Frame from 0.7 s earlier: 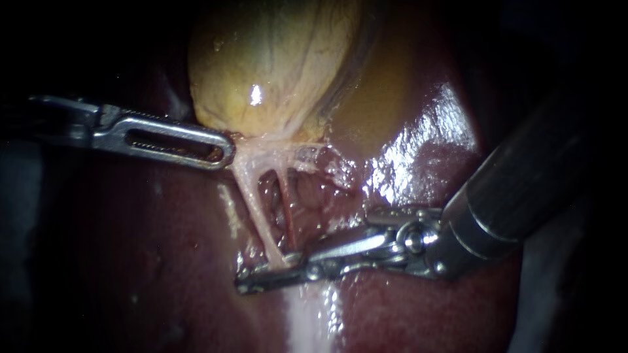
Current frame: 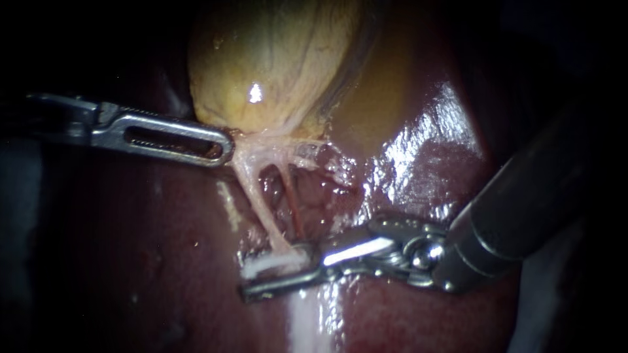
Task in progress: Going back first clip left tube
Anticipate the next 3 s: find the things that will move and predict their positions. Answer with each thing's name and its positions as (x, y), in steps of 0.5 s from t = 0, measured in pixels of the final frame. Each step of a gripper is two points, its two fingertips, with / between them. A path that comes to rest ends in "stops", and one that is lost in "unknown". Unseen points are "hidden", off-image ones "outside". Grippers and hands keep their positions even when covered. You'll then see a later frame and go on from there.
white surgical clip: (276, 262) (283, 251) (279, 255) (275, 260) (276, 261) (282, 268) (284, 269)
pale pink duct: (261, 209) (265, 205) (263, 208) (262, 212) (266, 213) (285, 219) (292, 221)
left gripper: (233, 148)/(228, 153) (233, 149)/(228, 154) (231, 149)/(226, 154) (229, 149)/(225, 154) (236, 151)/(232, 156) (265, 165)/(260, 170) (277, 172)/(272, 176)
right gripper: (243, 267)/(242, 294) (257, 238)/(251, 280) (301, 216)/(302, 267) (345, 193)/(353, 254) (375, 168)/(381, 232) stops

